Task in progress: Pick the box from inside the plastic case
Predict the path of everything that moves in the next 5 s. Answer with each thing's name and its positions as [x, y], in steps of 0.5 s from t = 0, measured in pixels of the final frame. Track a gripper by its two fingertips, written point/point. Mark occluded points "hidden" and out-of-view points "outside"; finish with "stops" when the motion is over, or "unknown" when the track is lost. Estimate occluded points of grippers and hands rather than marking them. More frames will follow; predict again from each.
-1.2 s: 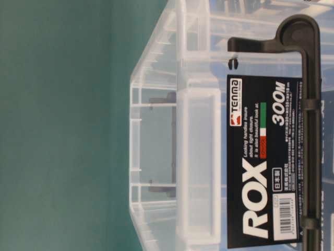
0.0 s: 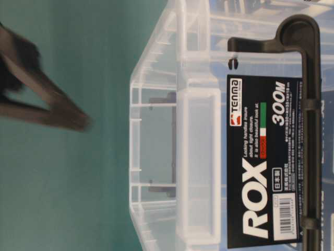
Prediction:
small black box: [324, 196] [324, 196] [324, 196] [324, 196] [324, 196] [322, 201] [321, 204] [241, 156] [111, 76] [7, 13] hidden
black robot gripper: [90, 124]/[86, 121] [173, 149]/[169, 144] [233, 178]/[221, 171] [272, 196]/[253, 185] [298, 210]/[278, 198] [316, 212]/[298, 202] [321, 213]/[309, 205] outside outside outside outside

